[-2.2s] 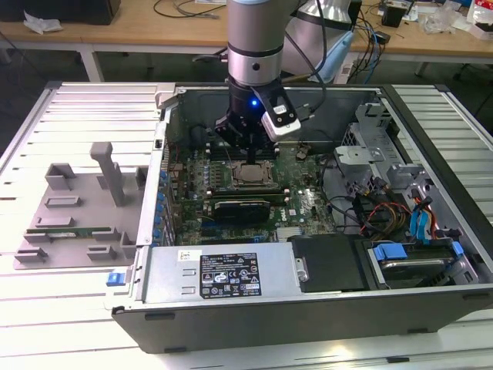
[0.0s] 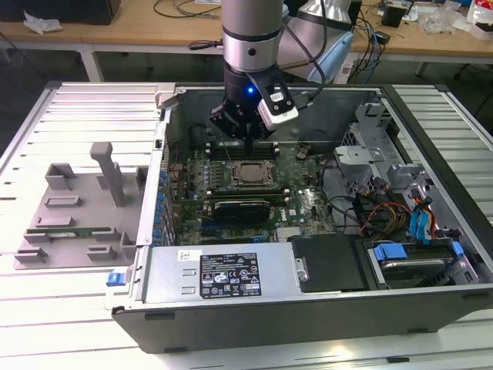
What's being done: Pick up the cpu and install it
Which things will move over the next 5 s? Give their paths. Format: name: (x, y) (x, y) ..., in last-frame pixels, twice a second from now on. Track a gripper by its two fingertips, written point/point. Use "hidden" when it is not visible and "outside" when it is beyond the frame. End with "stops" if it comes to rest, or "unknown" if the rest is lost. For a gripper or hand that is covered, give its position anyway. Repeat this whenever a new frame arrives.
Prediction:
gripper: (249, 153)/(248, 153) (246, 150)/(245, 150) (241, 150)/(241, 150) (237, 150)/(237, 150) (234, 150)/(234, 150) (225, 150)/(225, 150) (225, 150)/(224, 150) (222, 150)/(221, 150) (219, 150)/(219, 150) (218, 150)/(217, 150) (215, 149)/(215, 149)

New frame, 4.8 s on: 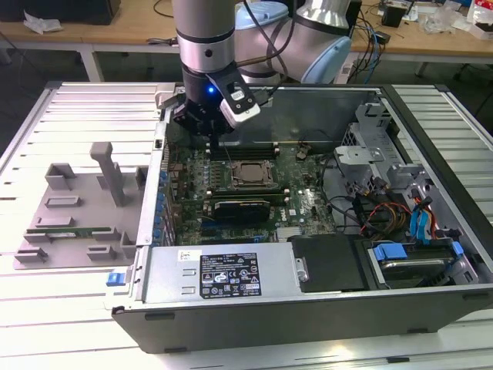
thin metal CPU socket lever: (227, 153) (227, 153) (227, 153) (233, 153) (246, 154) stops
gripper: (216, 149)/(216, 149) (215, 145)/(215, 146) (215, 142)/(215, 142) (220, 141)/(220, 141) (234, 141)/(234, 141) (238, 143)/(238, 143) (245, 149)/(245, 149) (249, 153)/(249, 153) (249, 153)/(249, 153) (250, 155)/(250, 155) (252, 156)/(252, 156)

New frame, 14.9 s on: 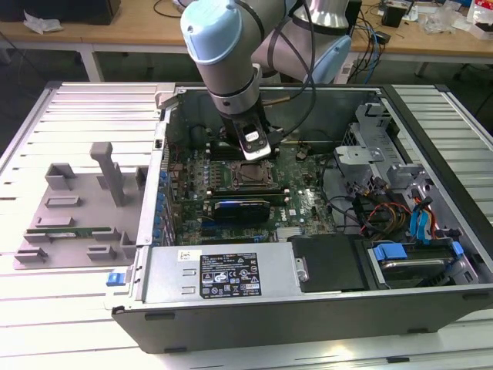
gripper: (259, 159)/(259, 159) (260, 159)/(260, 159) (260, 160)/(260, 160) (261, 160)/(260, 160) (262, 148)/(262, 148) (262, 158)/(262, 158) (260, 165)/(259, 165) (253, 166)/(253, 166) stops

